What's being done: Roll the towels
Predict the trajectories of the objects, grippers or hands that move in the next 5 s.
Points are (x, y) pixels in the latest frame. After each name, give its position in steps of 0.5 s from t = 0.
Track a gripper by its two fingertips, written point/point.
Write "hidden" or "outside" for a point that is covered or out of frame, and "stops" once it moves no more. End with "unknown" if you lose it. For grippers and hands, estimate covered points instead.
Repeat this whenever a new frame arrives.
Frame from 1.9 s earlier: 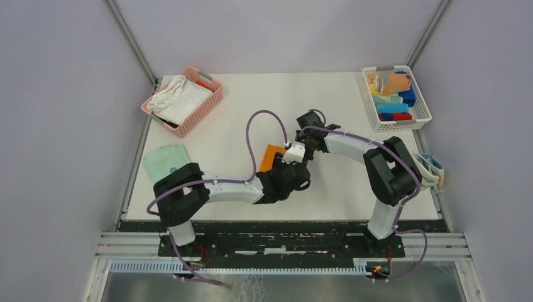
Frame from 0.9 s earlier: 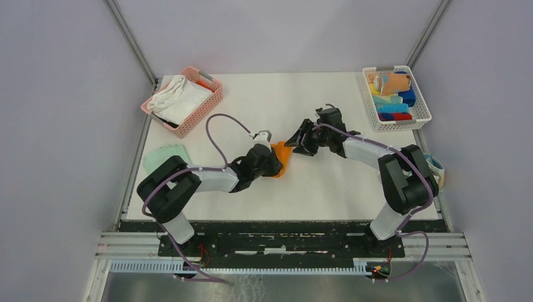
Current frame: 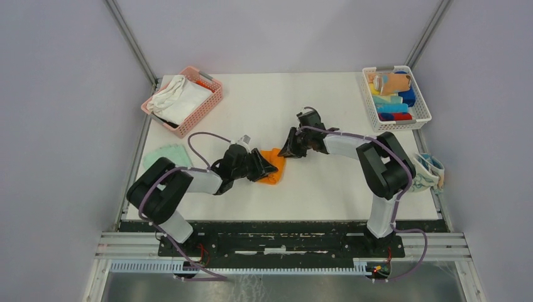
orange towel: (271, 166) (274, 170) (271, 171) (264, 168) (265, 169) (268, 170) (272, 170) (271, 170) (267, 168) (262, 165) (257, 167)
robot's left gripper: (272, 173)/(277, 170) (274, 170)/(289, 170) (277, 174)/(282, 175) (265, 173)/(269, 172) (270, 174)/(273, 173) (266, 175)/(278, 174) (273, 171)/(288, 174) (278, 174)/(281, 175) (264, 170)/(265, 170) (260, 170)/(260, 170) (253, 172)/(253, 172)
robot's right gripper: (281, 155)/(283, 156) (284, 159)/(285, 159) (283, 160)/(286, 160) (278, 150)/(288, 154) (268, 159)/(275, 164) (273, 162)/(276, 163) (278, 163)/(281, 164) (278, 164)/(282, 164) (274, 154)/(283, 158) (267, 156)/(276, 161) (257, 162)/(265, 167)

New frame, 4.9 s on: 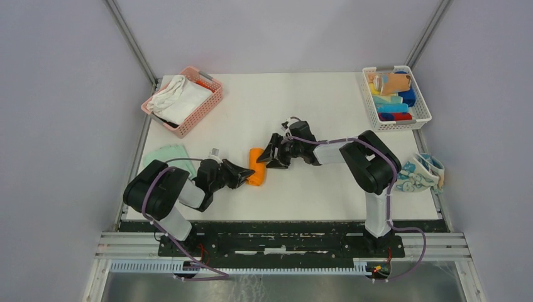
orange towel: (257, 167) (258, 165) (280, 152) (302, 138) (381, 98) (397, 87) (395, 91) (393, 93) (393, 93) (395, 93) (398, 92)
teal and cream rabbit-print towel: (420, 173) (418, 174) (417, 174) (416, 174) (413, 175) (412, 175) (412, 175) (412, 175) (412, 175) (412, 175) (407, 172)
robot's left gripper: (253, 172)/(253, 172) (254, 172)/(255, 170) (245, 174)/(251, 167) (211, 135)/(226, 130) (190, 138)/(209, 133) stops
robot's right gripper: (258, 161)/(266, 166) (255, 164)/(262, 167) (260, 164)/(260, 164) (302, 140)/(302, 140) (387, 98)/(387, 98) (403, 87)/(404, 88) (398, 96)/(398, 96) (396, 91)/(399, 97) (396, 88)/(401, 101) (401, 82)/(409, 99) (391, 140)/(405, 156)

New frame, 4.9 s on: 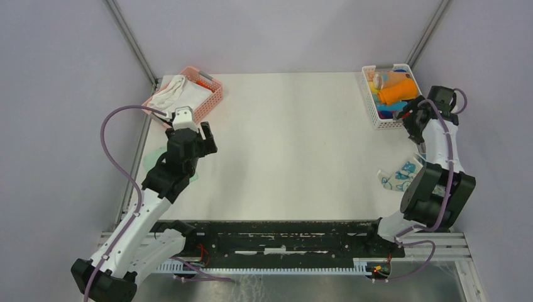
teal and cream rabbit-print towel: (410, 174) (400, 168) (388, 162) (284, 160) (273, 157) (272, 157) (272, 157) (272, 155) (270, 149) (268, 143) (265, 137)
robot's left gripper: (190, 139)/(211, 135) (193, 139)/(214, 136) (194, 140)/(215, 138) (209, 145)/(229, 144) (213, 150)/(230, 147) (215, 153)/(230, 150) (219, 156)/(233, 154) (227, 154)/(237, 151) (218, 137)/(218, 137) (207, 96)/(207, 96) (193, 109)/(193, 109)
robot's right gripper: (397, 119)/(410, 136) (381, 170)/(394, 182) (351, 163)/(352, 164) (246, 156)/(257, 156) (315, 133)/(327, 134) (316, 135)/(324, 133) (318, 138)/(319, 137) (319, 131)/(319, 131) (330, 116)/(330, 116) (336, 87)/(336, 87) (346, 104)/(346, 104)

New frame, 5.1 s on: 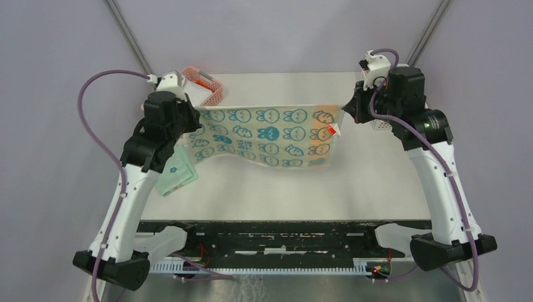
teal and cream rabbit-print towel: (265, 135) (276, 147) (286, 158) (286, 158) (286, 155) (285, 147) (284, 151) (283, 160) stops
robot's left gripper: (198, 113)/(198, 113) (216, 133)/(225, 132) (218, 134)/(227, 133) (219, 139)/(224, 139) (223, 135)/(223, 135) (221, 115)/(221, 115) (217, 139)/(217, 139) (216, 169)/(218, 168) (210, 164)/(219, 160) (232, 156)/(238, 153) (225, 163)/(230, 160)
robot's right gripper: (346, 106)/(346, 106) (337, 130)/(337, 130) (339, 120)/(339, 120) (338, 120)/(338, 120) (340, 117)/(340, 117) (345, 107)/(345, 107) (350, 129)/(350, 129) (348, 156)/(348, 156) (342, 154)/(352, 157) (328, 144)/(338, 148) (333, 147)/(343, 153)

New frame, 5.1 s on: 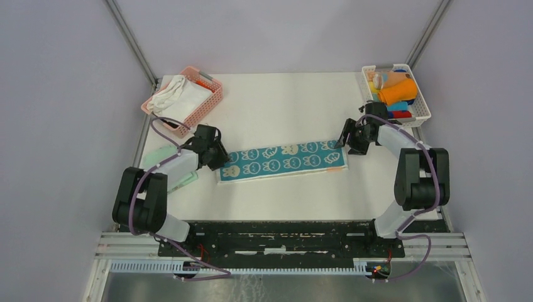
teal and cream rabbit-print towel: (282, 162) (282, 162) (289, 162) (302, 153) (289, 157) (290, 155) (291, 153) (294, 151) (295, 154) (289, 157) (285, 159)
robot's left gripper: (224, 164)/(231, 160) (207, 157)/(224, 149) (203, 159)/(222, 152) (227, 170)/(240, 163) (245, 169)/(250, 166) (250, 169)/(251, 168) stops
robot's right gripper: (335, 147)/(347, 152) (339, 158)/(350, 160) (349, 162)/(349, 162) (355, 138)/(355, 138) (295, 147)/(295, 147) (264, 163)/(264, 163) (267, 167)/(267, 167) (331, 117)/(331, 117) (333, 125)/(333, 125) (286, 153)/(286, 153) (273, 158)/(273, 158)

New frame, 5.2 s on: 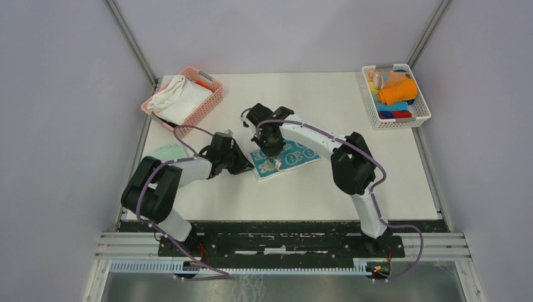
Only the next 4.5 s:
teal and cream rabbit-print towel: (285, 159) (284, 159) (284, 159) (282, 159) (282, 159) (282, 159) (278, 160) (267, 163) stops
robot's left gripper: (252, 167)/(253, 167) (252, 168)/(253, 167) (248, 168)/(249, 168) (249, 170)/(250, 170) (246, 169)/(248, 168) (252, 155)/(256, 154) (250, 163)/(251, 163) (235, 159)/(237, 158) (234, 153)/(236, 152) (234, 138)/(243, 137)
robot's right gripper: (271, 160)/(271, 160) (264, 166)/(264, 166) (268, 164)/(268, 164) (265, 164)/(265, 164) (254, 166)/(261, 164) (295, 139)/(301, 139) (300, 156)/(304, 158) (284, 151)/(288, 153) (288, 154)/(290, 156) (290, 153)/(294, 157)

